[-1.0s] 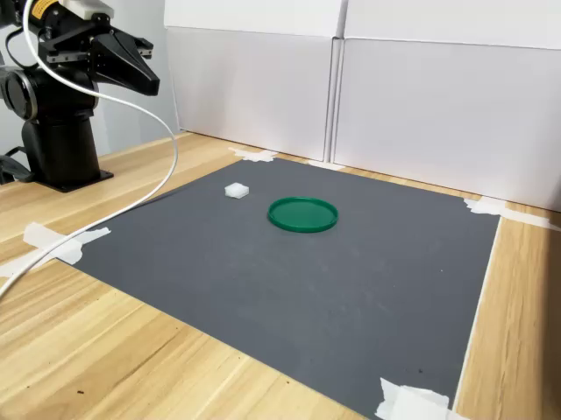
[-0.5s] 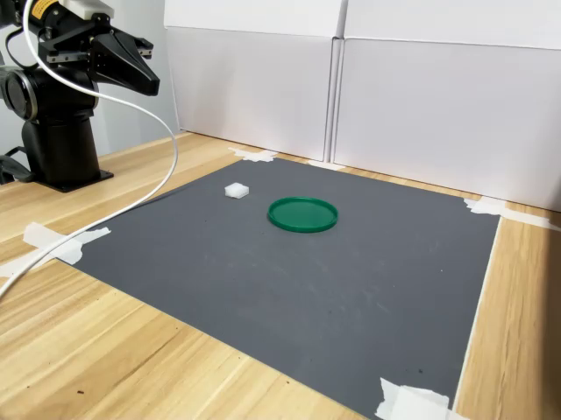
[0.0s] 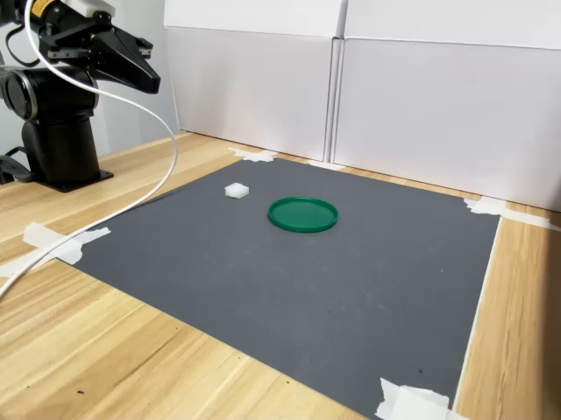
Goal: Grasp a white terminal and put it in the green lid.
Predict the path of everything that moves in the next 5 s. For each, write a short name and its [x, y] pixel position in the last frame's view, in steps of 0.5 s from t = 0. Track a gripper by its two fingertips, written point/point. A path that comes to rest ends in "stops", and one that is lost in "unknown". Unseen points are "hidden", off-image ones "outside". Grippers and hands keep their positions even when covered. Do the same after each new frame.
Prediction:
black robot gripper: [155, 87]/[158, 86] [182, 55]/[185, 53] [223, 17]/[227, 16] [254, 18]/[257, 17] [257, 62]/[261, 60] [248, 88]/[264, 85] [234, 102]/[265, 101] [227, 136]/[256, 140] [225, 158]/[252, 166] [224, 173]/[250, 184] [224, 183]/[248, 194]

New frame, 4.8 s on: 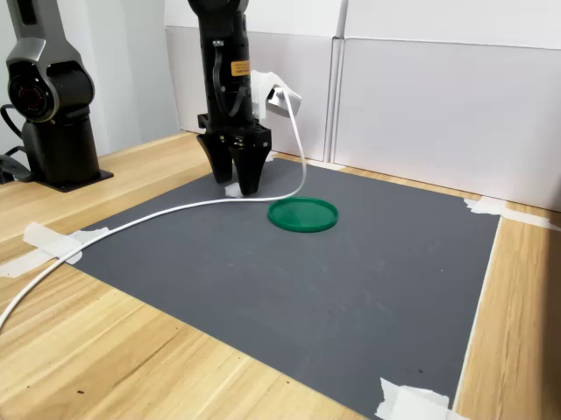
white terminal: [237, 190] [237, 190] [236, 189] [256, 145] [278, 100] [298, 125] [302, 168] [297, 195] [299, 205] [302, 208] [303, 209]
black robot gripper: [224, 181]/[249, 192] [224, 186]/[247, 196] [228, 186]/[244, 193] [251, 143]/[263, 148] [273, 99]/[286, 102] [294, 124]/[306, 127] [298, 167]/[309, 172] [292, 193]/[303, 200] [294, 197]/[306, 204] [297, 187]/[312, 195] outside

